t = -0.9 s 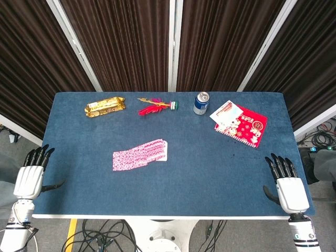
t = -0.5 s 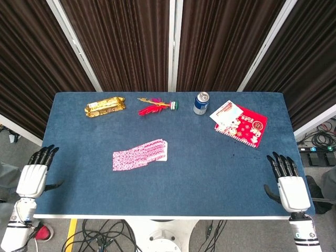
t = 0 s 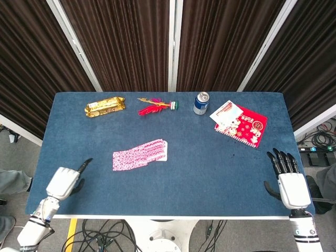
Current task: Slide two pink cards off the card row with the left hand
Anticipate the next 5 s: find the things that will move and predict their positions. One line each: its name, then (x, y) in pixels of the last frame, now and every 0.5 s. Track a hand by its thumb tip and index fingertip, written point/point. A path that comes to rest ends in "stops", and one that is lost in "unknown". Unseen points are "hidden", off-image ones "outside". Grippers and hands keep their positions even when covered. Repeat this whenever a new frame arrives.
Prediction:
pink patterned card: (119, 161) (119, 161) (119, 161) (117, 159) (104, 151) (90, 144) stops
pink patterned card: (121, 160) (121, 160) (121, 160) (121, 160) (121, 160) (121, 160) (121, 160) (120, 160) (112, 162) (102, 167) (97, 169)
left robot hand: (83, 179)/(92, 159) (102, 179)/(113, 162) (110, 176)/(121, 161) (109, 174)/(120, 159) (98, 166)/(106, 151) (90, 163)/(97, 147) (108, 172)/(117, 157) (109, 170)/(117, 155) (102, 174)/(110, 159) (91, 179)/(98, 163) (81, 171)/(87, 156)

